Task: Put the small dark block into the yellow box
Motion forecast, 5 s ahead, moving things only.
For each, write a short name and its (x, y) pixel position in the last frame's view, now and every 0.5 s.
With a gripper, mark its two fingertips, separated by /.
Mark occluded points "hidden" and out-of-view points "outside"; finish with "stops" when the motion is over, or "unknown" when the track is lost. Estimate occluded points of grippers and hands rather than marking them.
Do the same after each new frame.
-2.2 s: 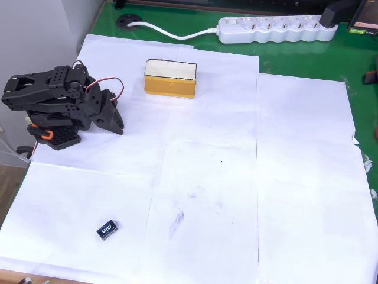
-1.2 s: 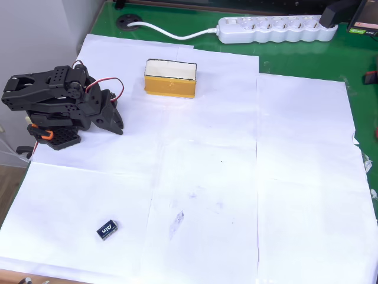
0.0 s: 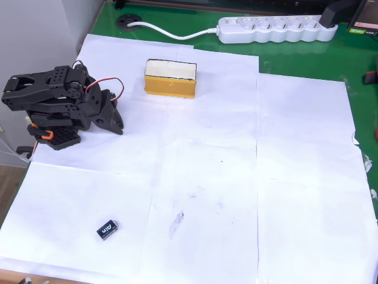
black robot gripper: (122, 134)/(123, 128) (128, 130)/(129, 124) (128, 131)/(129, 125) (125, 146)/(129, 138) (118, 166)/(123, 158) (112, 187)/(118, 178) (110, 200)/(118, 192) (105, 212)/(118, 209) (97, 223)/(119, 231) (94, 224)/(113, 237) (97, 227)/(111, 244)

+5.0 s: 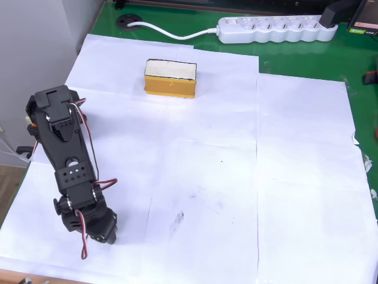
small dark block: (108, 230) hidden hidden (110, 231) (107, 226) (108, 198) (146, 138) (174, 78) (167, 59) (167, 59) (171, 63)
black robot gripper: (97, 227)/(111, 244) (98, 227)/(113, 242) (100, 226)/(115, 239) (103, 228)/(117, 231) (101, 223)/(114, 225) (103, 198)/(115, 196) (142, 143)/(152, 135) (170, 85)/(174, 73) (165, 67)/(166, 56) (165, 66)/(165, 56) (169, 70)/(169, 55)

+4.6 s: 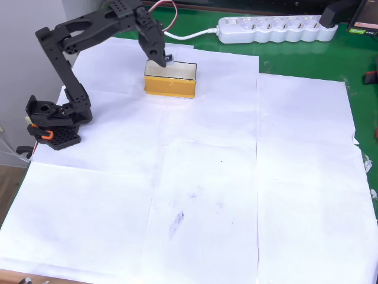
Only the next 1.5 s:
black robot gripper: (165, 67)/(165, 56) (170, 70)/(170, 55) (172, 70)/(169, 58) (139, 114)/(141, 106)

